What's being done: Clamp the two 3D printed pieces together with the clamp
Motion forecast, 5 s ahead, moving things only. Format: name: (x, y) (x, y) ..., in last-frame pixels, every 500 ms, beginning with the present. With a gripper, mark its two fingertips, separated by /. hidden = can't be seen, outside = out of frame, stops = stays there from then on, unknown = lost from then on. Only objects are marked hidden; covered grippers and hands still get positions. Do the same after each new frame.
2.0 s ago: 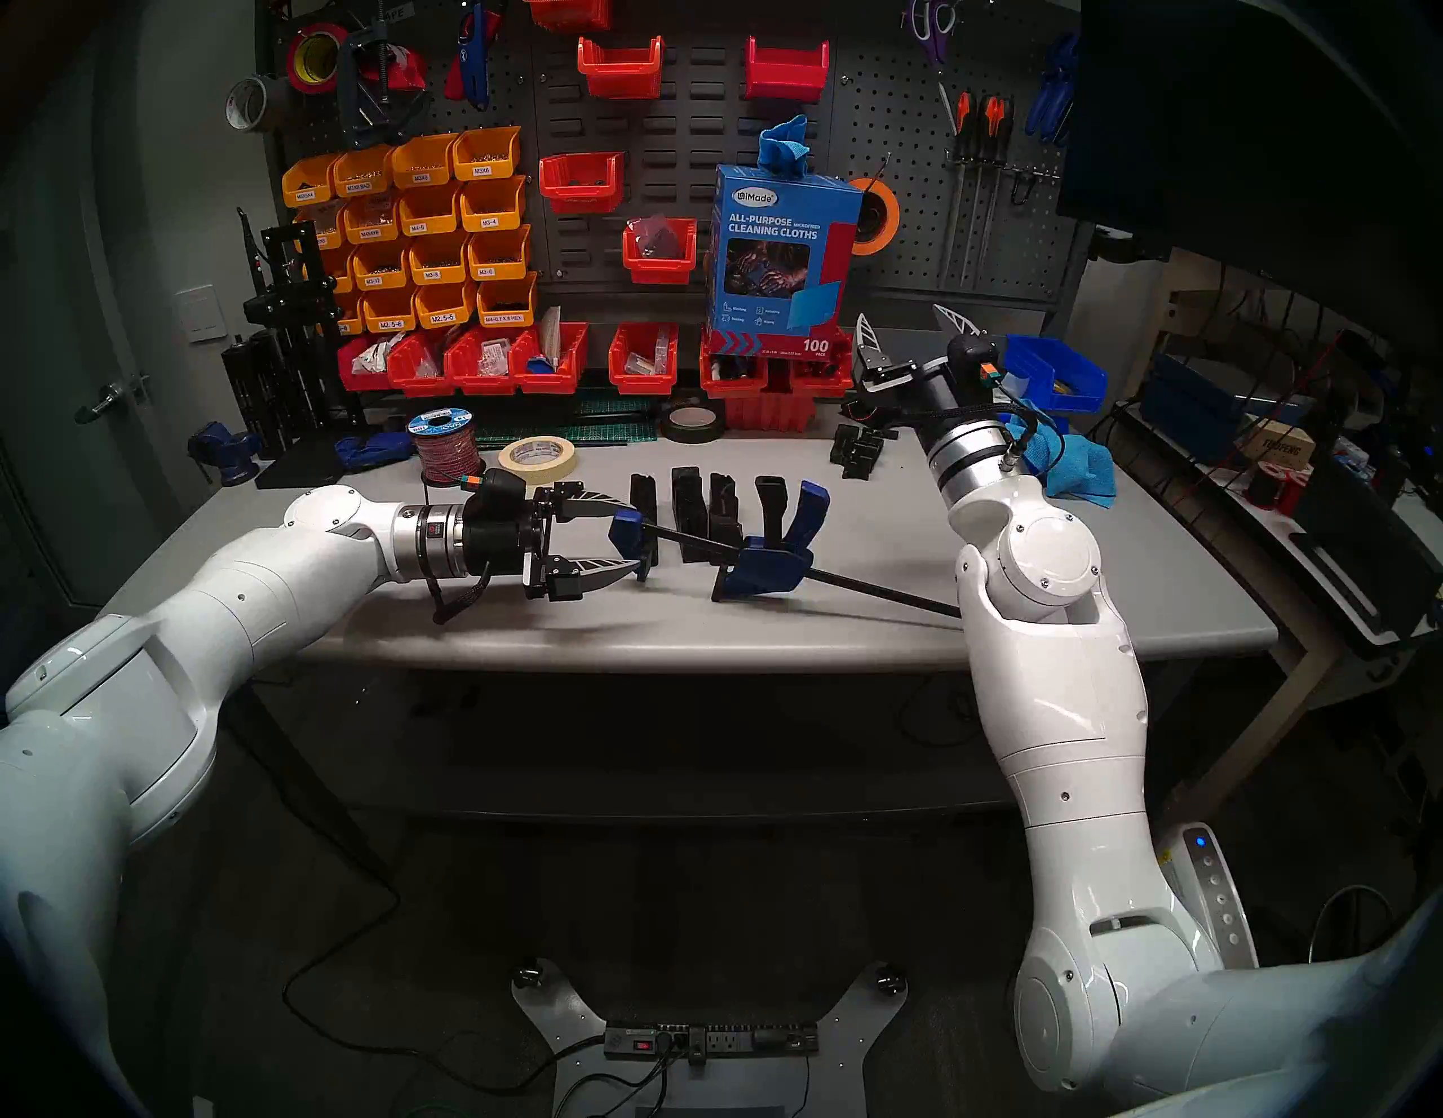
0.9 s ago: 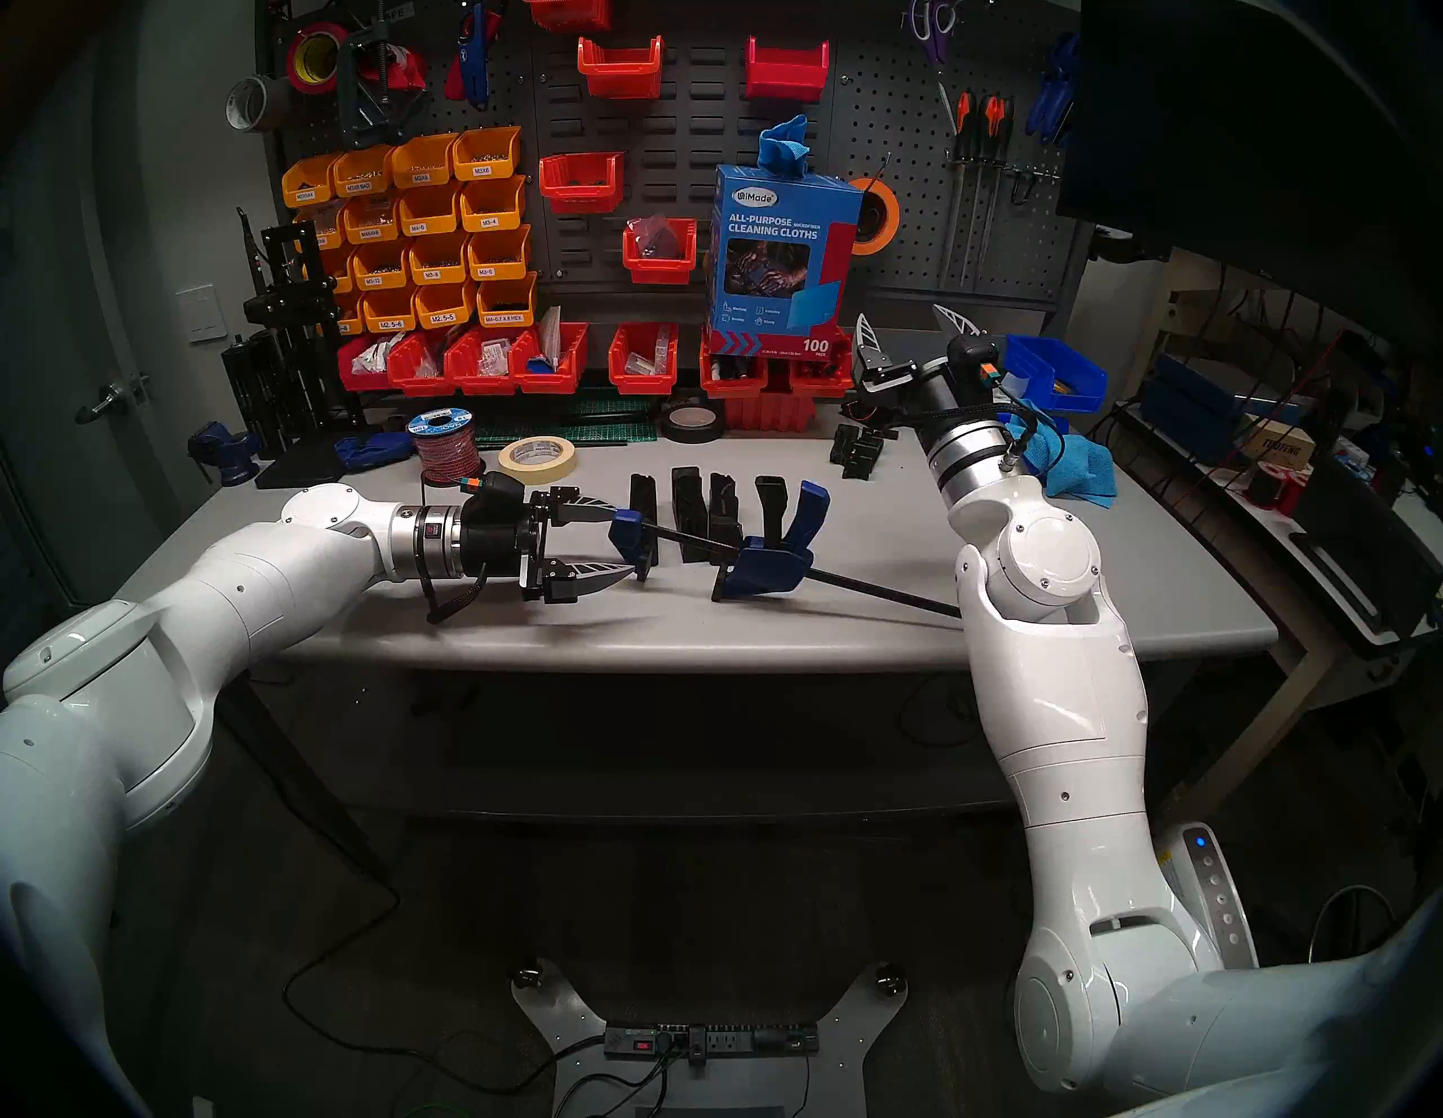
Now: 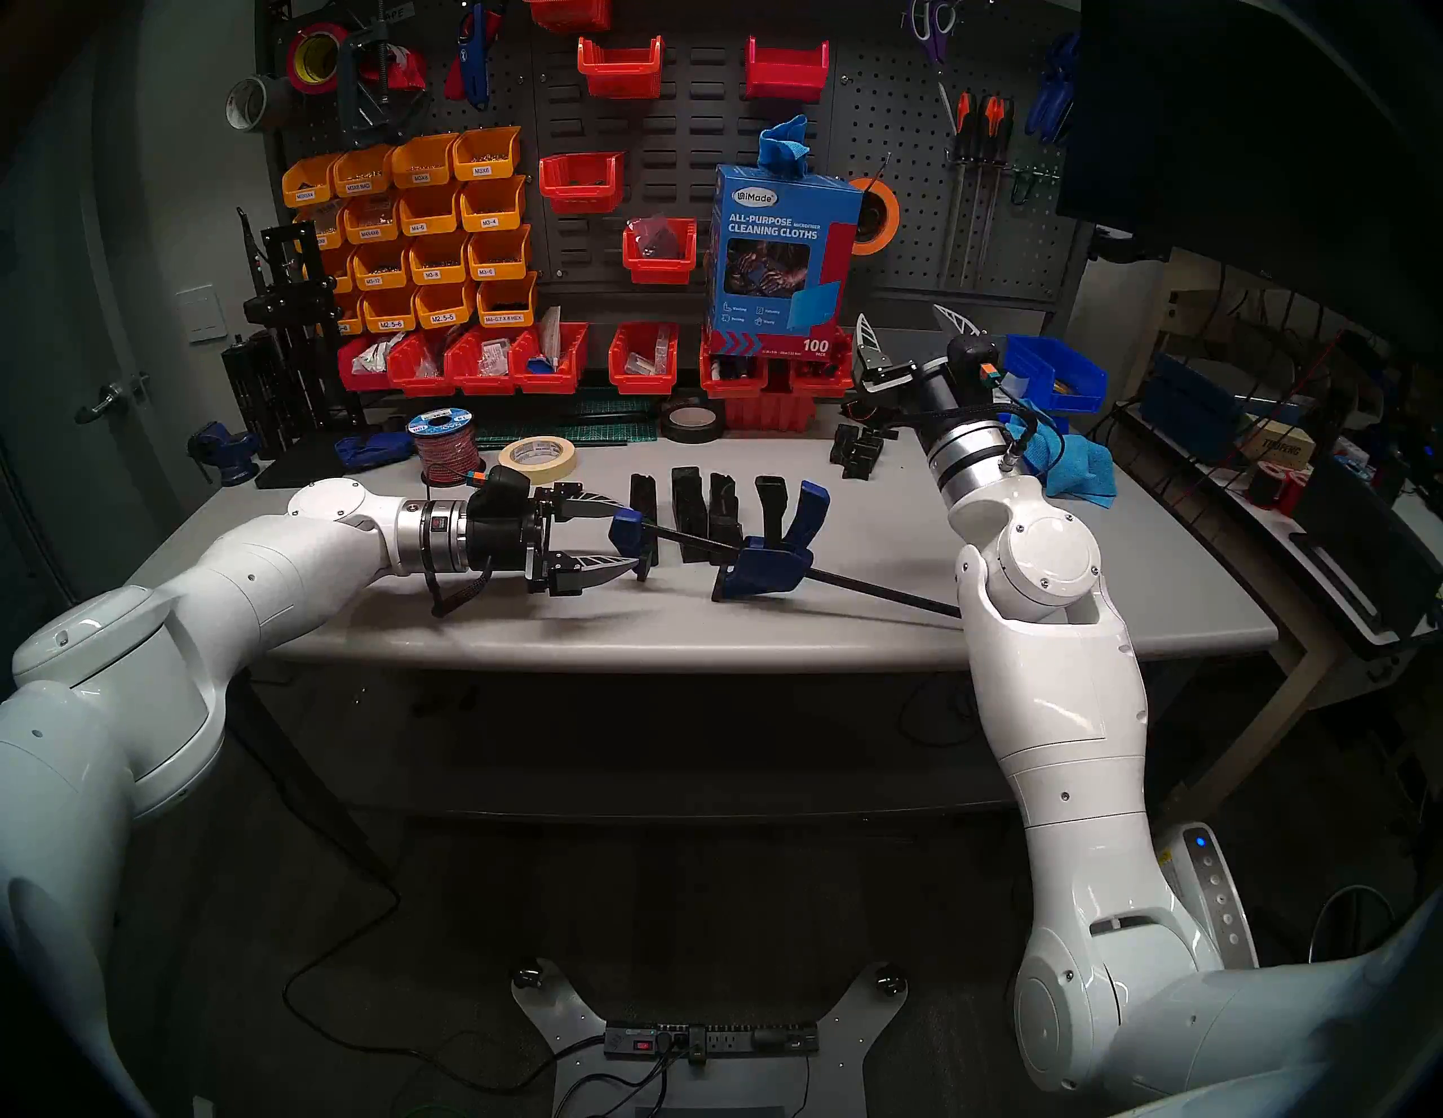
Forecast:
robot's right gripper: (947, 333)/(877, 343) (947, 333)/(877, 343) (947, 333)/(877, 343) (947, 333)/(877, 343) (947, 334)/(877, 343) (943, 334)/(873, 344) (887, 301)/(814, 318) (877, 261)/(794, 277) (874, 316)/(789, 328) (890, 394)/(804, 395) (884, 471)/(803, 461)

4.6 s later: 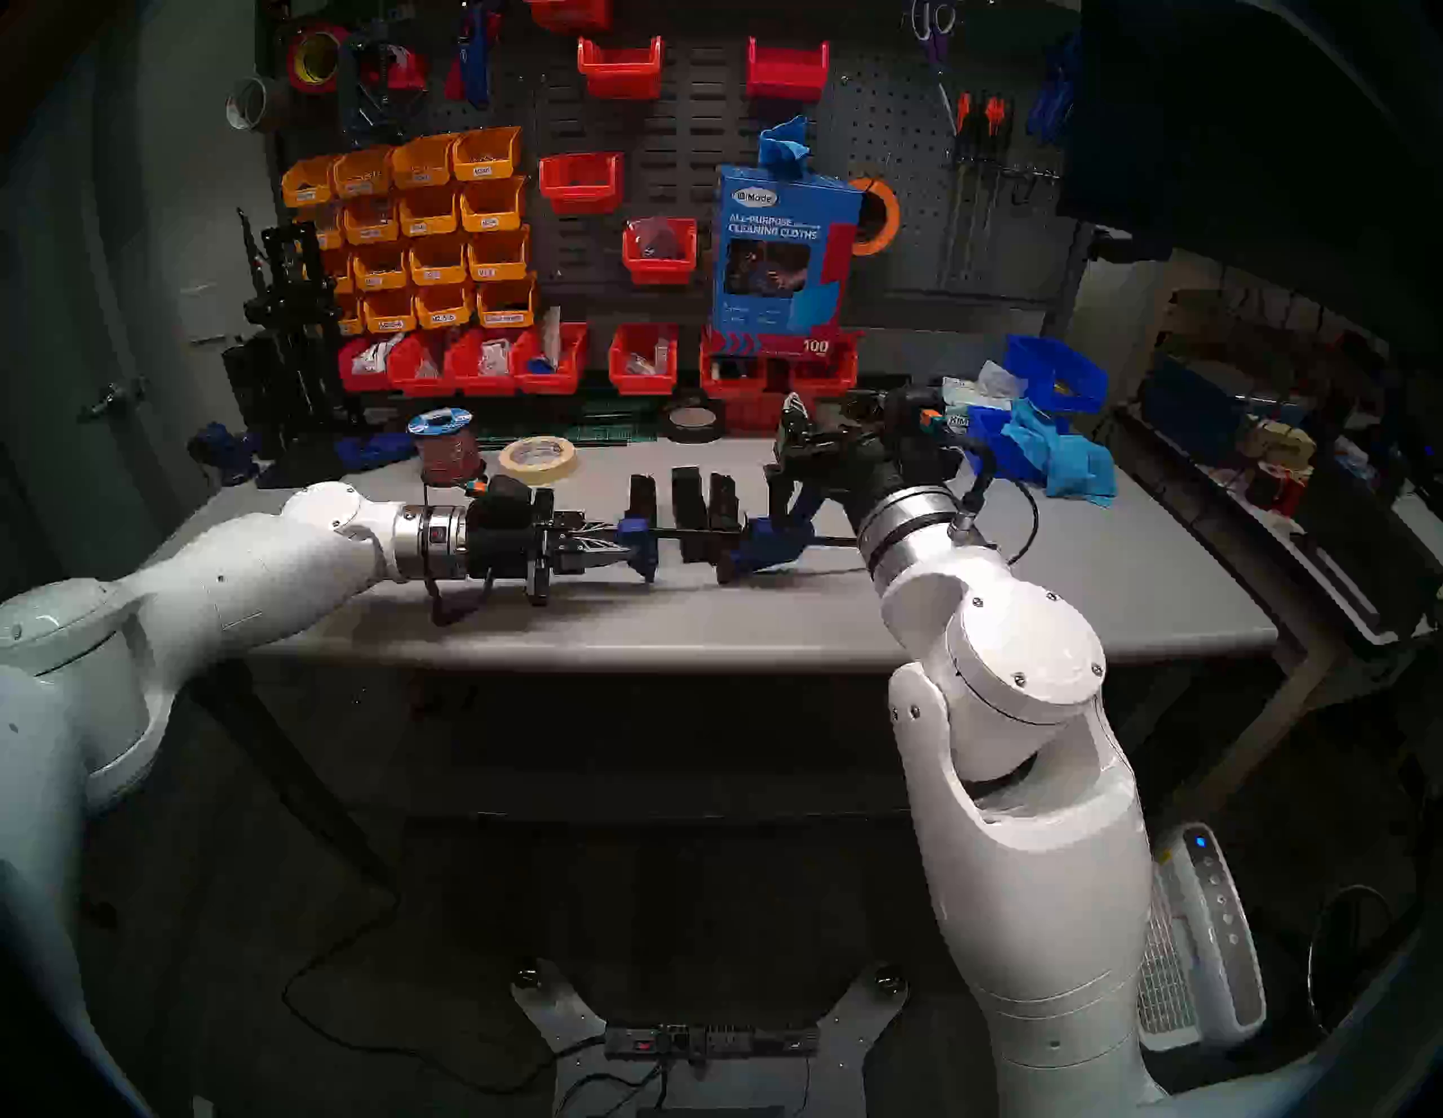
robot's right gripper: (892, 414)/(808, 413) (878, 474)/(798, 464) (859, 485)/(783, 471) (855, 482)/(781, 468) (829, 492)/(758, 479) (828, 494)/(757, 484) (819, 538)/(747, 537) (821, 542)/(747, 548) (829, 527)/(754, 534) (823, 524)/(748, 531) (818, 533)/(746, 543)

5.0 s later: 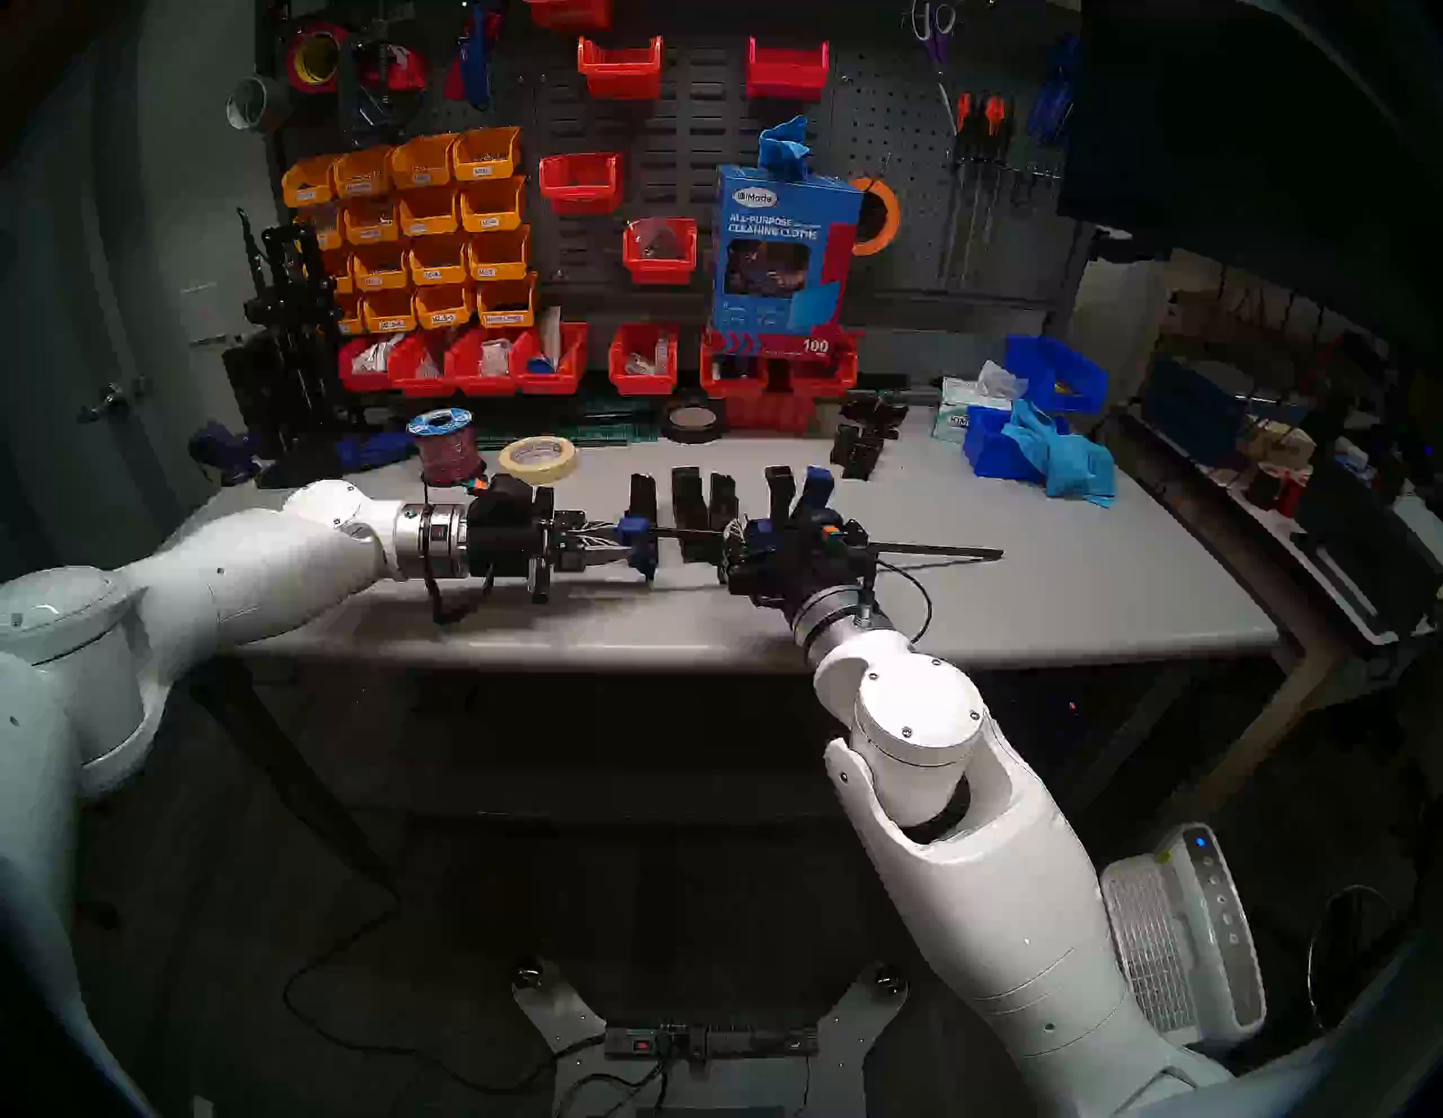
blue and black bar clamp: (785, 539) (785, 537) (785, 536) (785, 536) (785, 536) (788, 535) (798, 529) (808, 522) (811, 508) (809, 499) (805, 489)
robot's right gripper: (818, 533)/(746, 543) (823, 520)/(751, 532) (822, 517)/(751, 527) (816, 515)/(745, 523) (801, 516)/(765, 522) (803, 514)/(768, 520) (827, 506)/(792, 512) (842, 500)/(806, 507) (855, 486)/(820, 493) (854, 474)/(819, 483) (849, 464)/(815, 473)

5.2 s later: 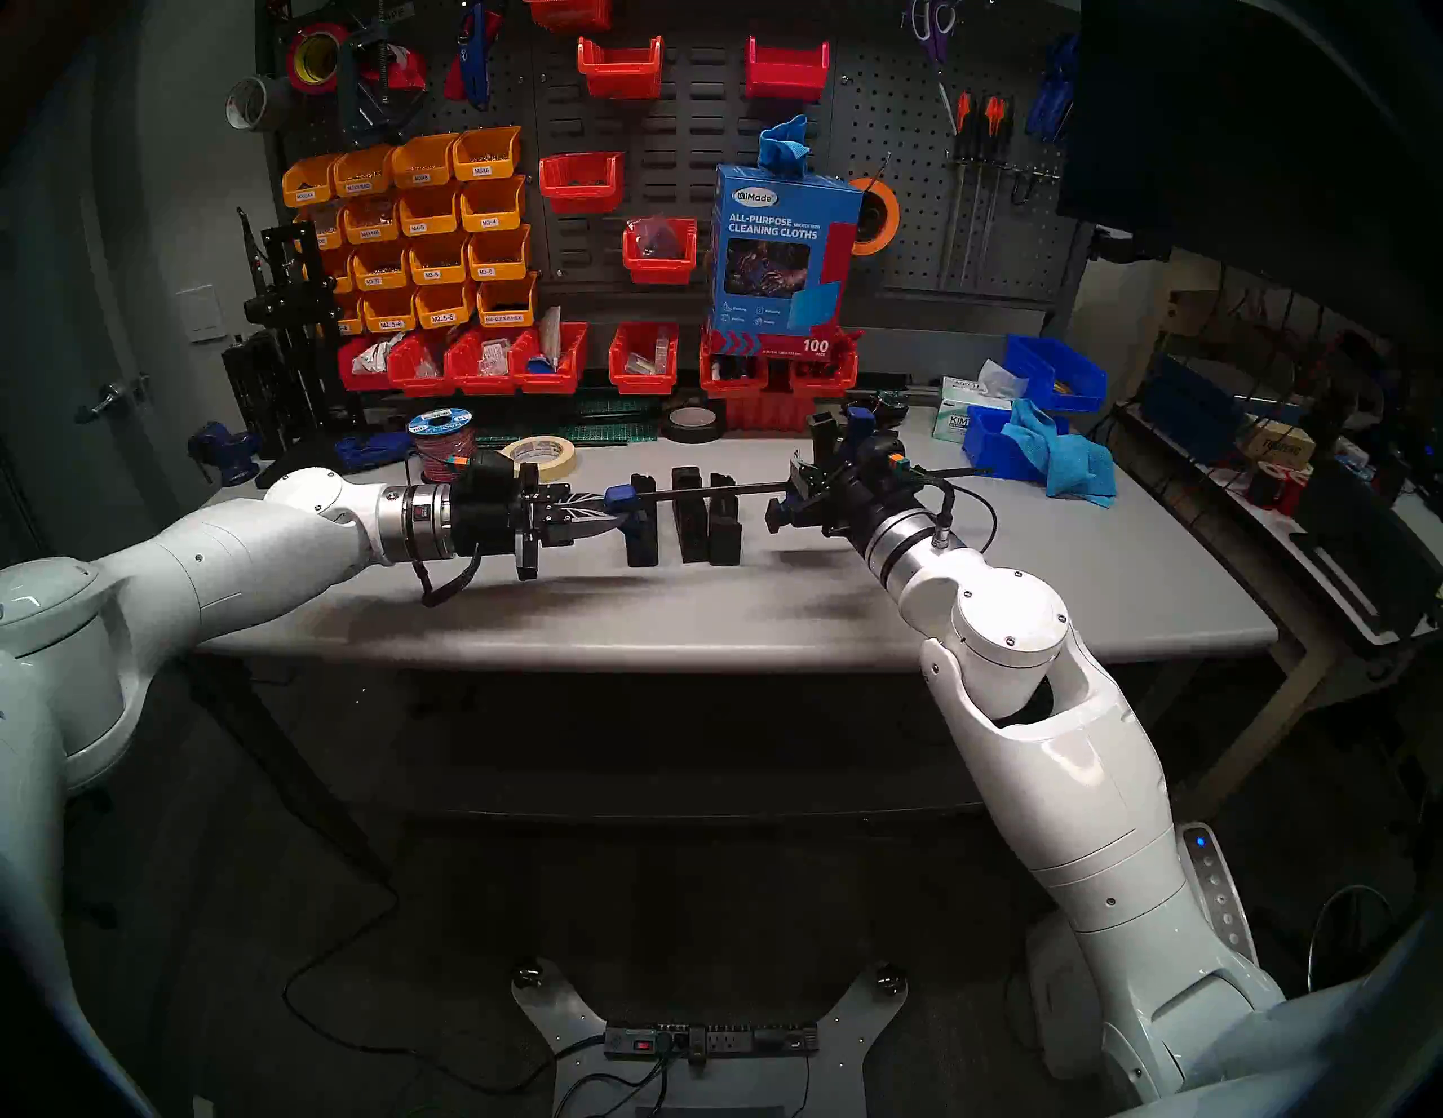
blue and black bar clamp: (803, 485) (797, 475) (791, 465) (787, 456) (787, 451) (789, 451) (789, 454) (788, 462) (786, 466) stops
robot's left gripper: (590, 510)/(590, 515) (588, 500)/(588, 504) (582, 491)/(583, 496) (564, 479)/(564, 484) (552, 475)/(553, 480) (546, 475)/(547, 479) (550, 481)/(550, 485) (554, 490)/(555, 494) (555, 495)/(556, 499) stops
robot's right gripper: (847, 459)/(813, 469) (846, 446)/(813, 456) (840, 438)/(808, 447) (832, 427)/(801, 436) (838, 424)/(806, 433) (841, 423)/(810, 433) (840, 427)/(809, 436) (837, 433)/(807, 442) (832, 437)/(803, 446) (830, 440)/(802, 449) (829, 449)/(801, 457)

